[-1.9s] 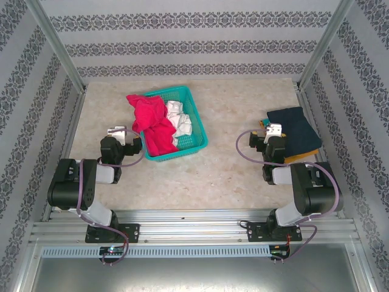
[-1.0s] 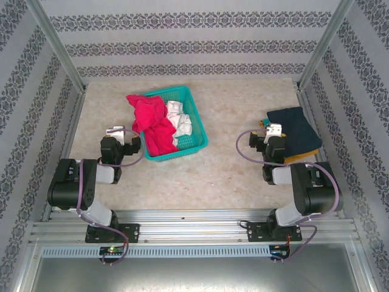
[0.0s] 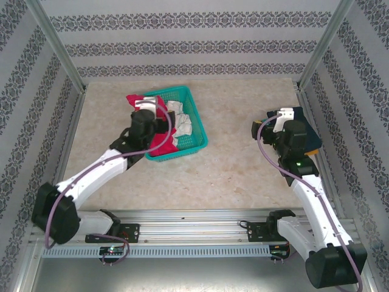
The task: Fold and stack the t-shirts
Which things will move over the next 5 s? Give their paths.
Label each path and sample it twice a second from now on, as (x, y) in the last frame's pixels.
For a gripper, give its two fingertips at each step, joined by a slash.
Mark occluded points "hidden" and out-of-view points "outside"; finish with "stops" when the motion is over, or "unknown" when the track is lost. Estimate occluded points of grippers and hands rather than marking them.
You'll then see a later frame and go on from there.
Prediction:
teal plastic basket: (172, 123) (172, 123) (166, 124) (134, 124) (103, 124) (94, 130) (85, 135) (80, 139) stops
red t-shirt: (154, 123) (154, 123) (148, 123) (118, 121) (89, 119) (79, 125) (70, 130) (64, 134) (64, 134) (66, 135) (68, 132)
white t-shirt: (172, 123) (172, 123) (166, 124) (137, 125) (108, 127) (98, 132) (89, 137) (84, 141) stops
robot's left gripper: (145, 112)/(168, 112) (172, 118)/(193, 113) (192, 124)/(200, 122) (175, 126)/(178, 126) (134, 130)/(136, 130) (113, 136)/(116, 136) (108, 143)/(111, 143) (96, 138)/(116, 136) (63, 135)/(85, 123) (55, 141)/(68, 125) (58, 125)/(59, 125)
robot's right gripper: (257, 122)/(282, 122) (224, 143)/(244, 132) (217, 145)/(236, 134) (214, 143)/(232, 131) (197, 142)/(214, 128) (195, 142)/(212, 128) (195, 142)/(212, 128) (195, 142)/(212, 128) (194, 141)/(210, 127) (194, 145)/(210, 130) (196, 147)/(212, 132)

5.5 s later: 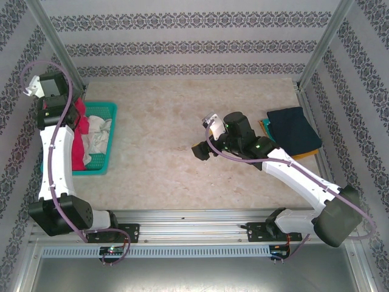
red t-shirt: (70, 128) (100, 105) (131, 82) (184, 94) (190, 116) (193, 119) (196, 122) (200, 125) (204, 128) stops
robot's left gripper: (62, 95)/(62, 94) (80, 52)/(81, 52) (133, 13)/(133, 12) (188, 40)/(188, 40) (202, 75)/(202, 75) (207, 85)/(207, 85) (200, 91)/(211, 83) (158, 112)/(175, 98) (143, 120)/(156, 108) (148, 124)/(155, 118) (143, 121)/(151, 115)
robot's right gripper: (193, 147)/(209, 133) (193, 147)/(209, 133) (194, 146)/(210, 132) (200, 143)/(217, 132) (217, 119)/(235, 120) (208, 111)/(220, 113) (216, 109)/(216, 109) (249, 119)/(249, 119) (256, 132)/(256, 133) (255, 134)/(255, 134) (253, 135)/(253, 135)

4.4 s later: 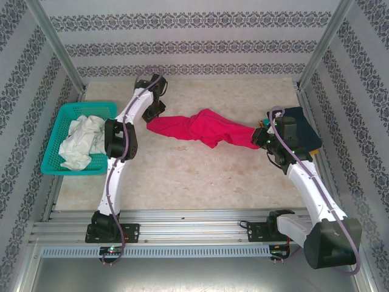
red t-shirt: (204, 128) (204, 128) (204, 128) (204, 128) (214, 118) (210, 88) (210, 102) (210, 116) (210, 130) stops
robot's left gripper: (148, 120)/(156, 115) (143, 123)/(151, 117) (144, 123)/(151, 116) (146, 120)/(146, 120) (135, 83)/(136, 83) (106, 50)/(106, 50) (111, 65)/(111, 65) (139, 103)/(143, 99) (145, 105)/(161, 91) (171, 149)/(182, 137) (176, 150)/(182, 139)
robot's right gripper: (255, 133)/(255, 133) (253, 135)/(253, 135) (253, 135)/(253, 135) (253, 133)/(253, 133) (273, 86)/(273, 86) (302, 57)/(302, 57) (290, 70)/(290, 70) (270, 104)/(270, 104) (268, 104)/(268, 104) (268, 112)/(269, 112) (269, 114)/(269, 115)

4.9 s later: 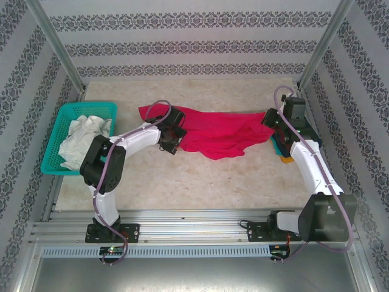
red t-shirt: (209, 131) (209, 131) (209, 131) (215, 124) (213, 113) (208, 108) (205, 105) (205, 99) (205, 106) (204, 113) (203, 84)
robot's left gripper: (176, 149)/(182, 137) (175, 148)/(179, 140) (177, 145)/(177, 145) (160, 113)/(160, 113) (125, 80)/(125, 80) (124, 89)/(124, 89) (134, 82)/(134, 82) (112, 60)/(112, 60) (94, 68)/(94, 67) (111, 68)/(111, 68) (117, 41)/(117, 40)
robot's right gripper: (269, 114)/(269, 114) (269, 114)/(269, 114) (269, 115)/(270, 115) (272, 101)/(272, 101) (284, 69)/(284, 69) (279, 75)/(279, 75) (266, 71)/(266, 71) (285, 53)/(285, 53) (306, 65)/(306, 65) (287, 52)/(287, 52) (281, 3)/(281, 3)

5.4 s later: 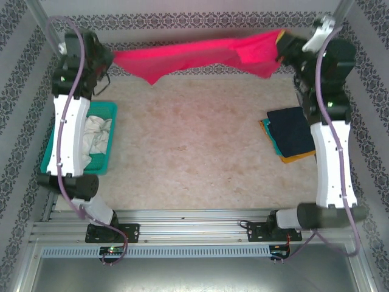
red t-shirt: (202, 57) (196, 106) (192, 137) stops
robot's left gripper: (105, 55)/(105, 55) (127, 156)/(127, 156) (124, 166)/(124, 166) (114, 176)/(124, 160) (132, 152)/(145, 137) (136, 151)/(148, 136) (136, 149)/(148, 134) (133, 156)/(146, 140) (132, 158)/(145, 142) (133, 167)/(146, 150) (127, 185)/(132, 170)
robot's right gripper: (282, 33)/(283, 33) (246, 149)/(246, 149) (250, 169)/(250, 169) (248, 165)/(261, 172) (245, 124)/(250, 127) (241, 115)/(242, 116) (245, 107)/(246, 108) (246, 110)/(248, 112) (245, 116)/(246, 116) (242, 108)/(249, 114) (238, 115)/(248, 120)

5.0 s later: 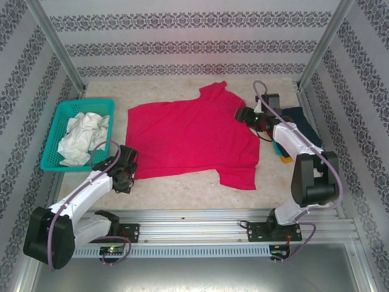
robot's left gripper: (127, 185)/(132, 170) (130, 181)/(132, 173) (132, 175)/(132, 175) (130, 178)/(130, 178) (132, 179)/(132, 179) (132, 183)/(132, 183) (132, 183)/(132, 183) (133, 182)/(133, 182) (130, 179)/(130, 179) (126, 176)/(126, 176) (125, 168)/(126, 168)
robot's right gripper: (238, 115)/(248, 120) (239, 121)/(249, 126) (246, 125)/(256, 130) (253, 172)/(263, 178) (248, 189)/(255, 194) (247, 184)/(255, 189) (248, 180)/(256, 185) (253, 179)/(253, 179) (256, 173)/(256, 173) (251, 149)/(251, 149) (244, 132)/(244, 132)

